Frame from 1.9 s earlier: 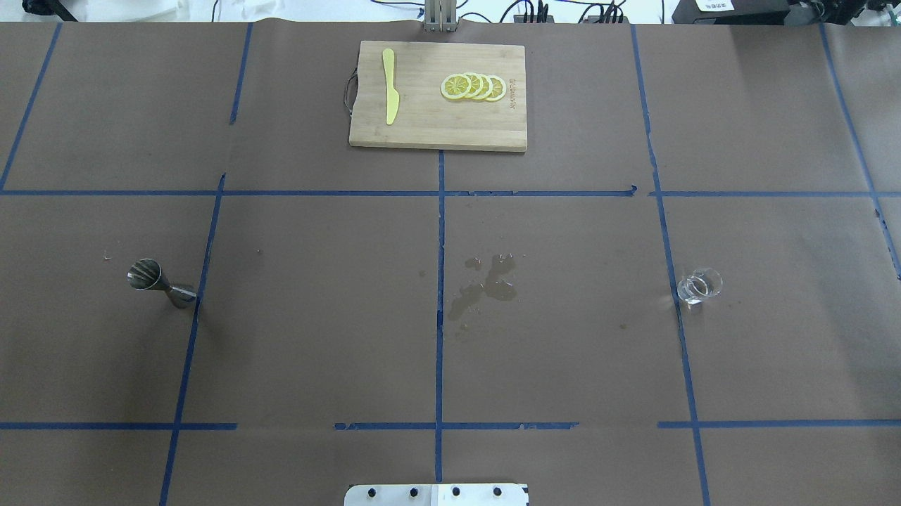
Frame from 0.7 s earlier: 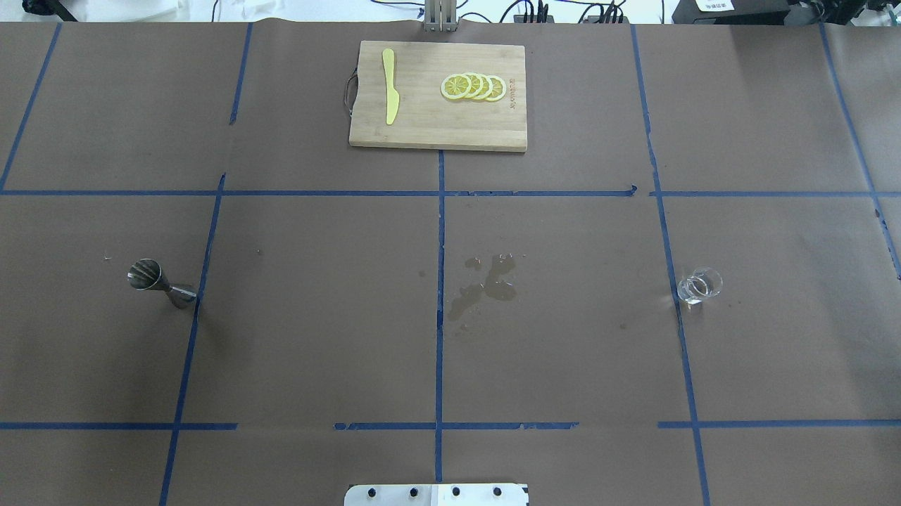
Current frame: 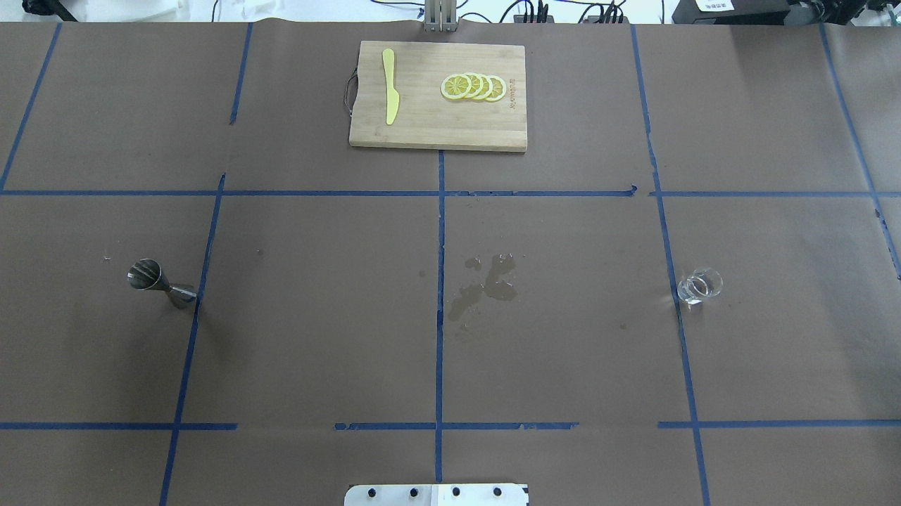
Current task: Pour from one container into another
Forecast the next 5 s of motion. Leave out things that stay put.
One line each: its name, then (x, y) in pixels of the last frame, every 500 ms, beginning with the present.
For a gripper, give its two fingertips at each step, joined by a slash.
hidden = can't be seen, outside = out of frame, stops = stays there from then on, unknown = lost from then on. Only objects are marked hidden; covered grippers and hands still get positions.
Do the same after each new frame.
robot's left gripper: outside outside/(9, 181) (77, 210)/(125, 210) (102, 292)/(156, 294) (104, 326)/(160, 323) (111, 332)/(161, 327) (120, 323)/(162, 320) (127, 318)/(174, 314) (130, 312)/(183, 312) (141, 306)/(195, 306) (145, 302)/(198, 301)

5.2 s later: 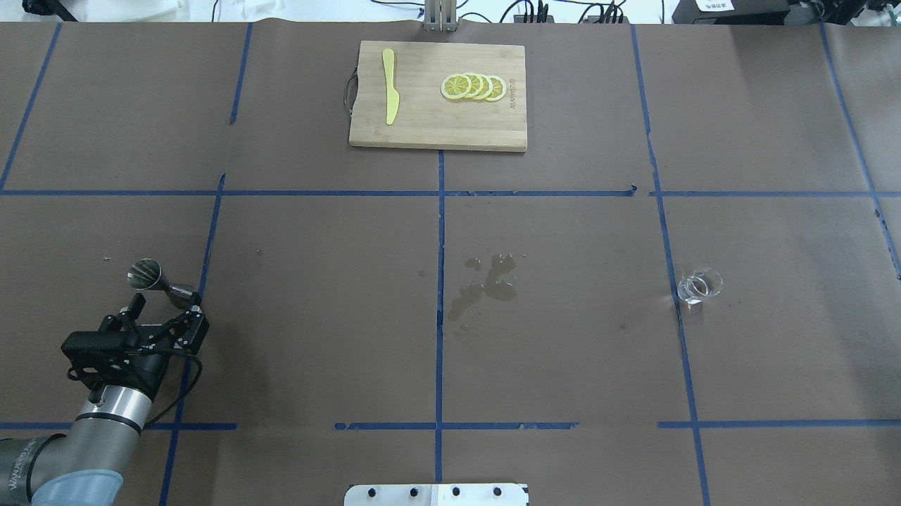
steel jigger: (160, 284) (160, 284) (160, 284) (160, 284) (155, 275) (148, 263) (175, 257) (222, 242) (274, 217) (313, 209) (342, 202)
robot's left gripper: (144, 298)/(196, 297) (133, 284)/(187, 283) (145, 276)/(196, 274) (150, 267)/(190, 266) (156, 266)/(168, 266) (161, 252)/(173, 254) (191, 246)/(203, 248) (238, 235)/(249, 239) (287, 200)/(298, 207) (334, 196)/(345, 203) (354, 191)/(364, 198)
robot's right gripper: outside outside outside outside outside outside outside outside outside outside (832, 183)/(877, 179)

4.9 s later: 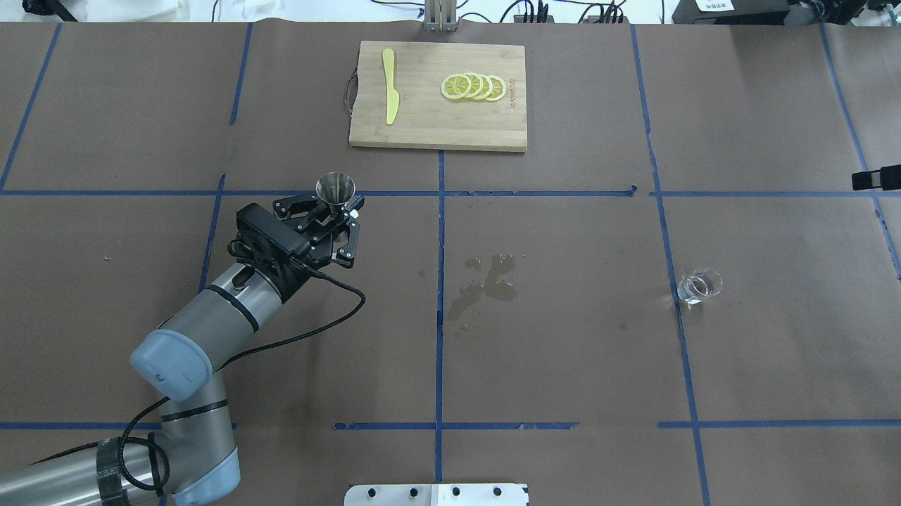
steel jigger: (341, 202) (346, 200) (352, 199) (361, 202) stops
robot's left gripper: (352, 192)/(362, 199) (357, 188)/(367, 195) (364, 186)/(375, 193) (368, 193)/(378, 200) stops
robot's right gripper: (852, 181)/(895, 175) (759, 207)/(812, 204) (705, 237)/(765, 234) (681, 287)/(741, 282) (689, 304)/(746, 301) (678, 308)/(732, 306) (678, 310)/(732, 308) (677, 310)/(731, 308) (670, 301)/(723, 300) (673, 291)/(726, 291) (673, 289)/(726, 289)

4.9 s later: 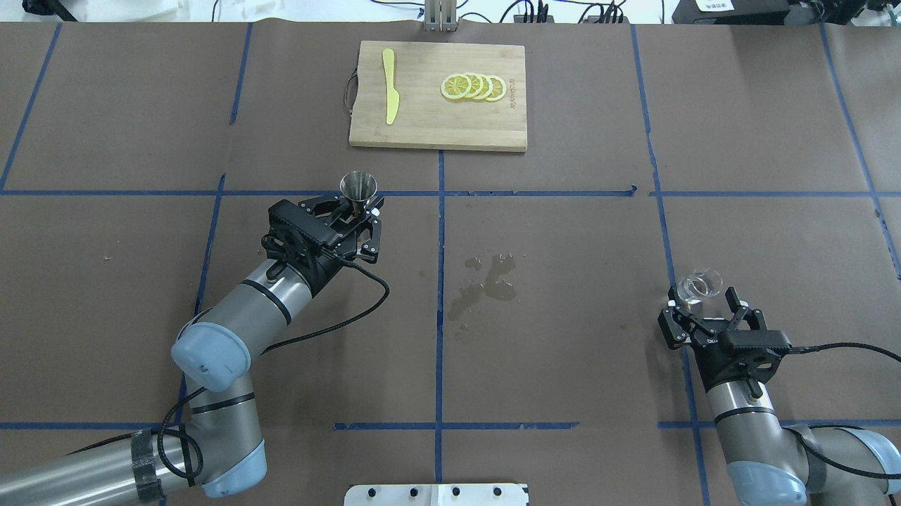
steel jigger: (363, 201) (363, 201) (363, 203) (363, 204) (364, 205) (365, 205) (365, 205) (365, 205) (366, 207) (379, 208) (393, 218)
small clear glass cup: (700, 287) (700, 287) (700, 287) (700, 287) (700, 287) (700, 286) (696, 283) (688, 279) (636, 260) (611, 256) (579, 251)
robot's left gripper: (372, 192)/(382, 199) (373, 194)/(383, 200) (372, 195)/(382, 201) (373, 196)/(383, 202) (373, 197)/(383, 203) (373, 197)/(383, 203) (373, 196)/(384, 203) (374, 196)/(384, 202) (375, 198)/(385, 205) (391, 199)/(401, 206) (403, 212)/(413, 218)
robot's right gripper: (673, 288)/(726, 289) (672, 286)/(725, 287) (671, 285)/(724, 286) (671, 283)/(724, 285) (668, 283)/(720, 284) (673, 279)/(711, 280) (674, 276)/(702, 276) (650, 265)/(678, 264) (610, 250)/(639, 250) (583, 247)/(614, 245) (546, 242)/(578, 237)

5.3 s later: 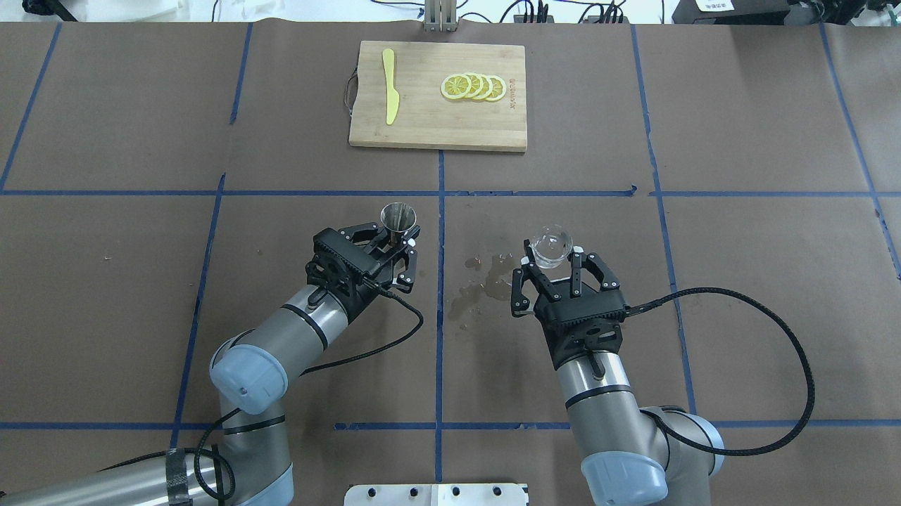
steel jigger: (401, 229) (410, 239) (418, 249) (426, 258) (436, 265) (446, 271) (450, 276) (452, 280) stops
small clear glass cup: (552, 247) (539, 238) (526, 229) (514, 222) (506, 233) (498, 244) (495, 247) (492, 249) stops
robot's left gripper: (410, 224)/(420, 231) (425, 235)/(434, 243) (435, 244)/(444, 252) (440, 257)/(448, 266) (449, 261)/(457, 271) (462, 263)/(470, 273) (466, 267)/(474, 277) (470, 274)/(478, 284) stops
robot's right gripper: (526, 239)/(559, 232) (512, 235)/(545, 225) (496, 223)/(529, 212) (497, 216)/(532, 202) (493, 227)/(527, 213) (479, 241)/(514, 226) (473, 242)/(508, 227) (473, 244)/(507, 228) (476, 248)/(509, 231) stops

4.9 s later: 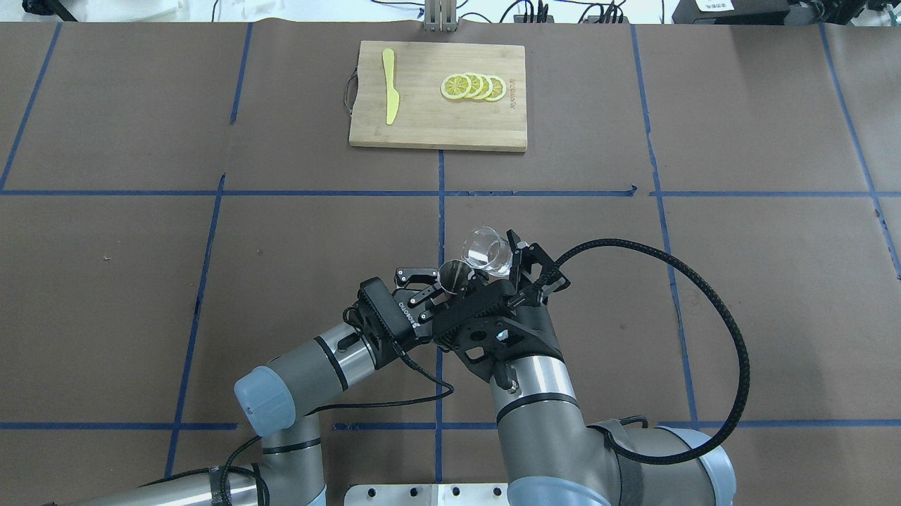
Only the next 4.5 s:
robot's right gripper: (478, 251)/(508, 232) (475, 252)/(505, 233) (476, 257)/(505, 236) (478, 259)/(504, 237) (481, 259)/(506, 237) (482, 258)/(507, 235) (484, 256)/(507, 233) (493, 254)/(514, 229) stops

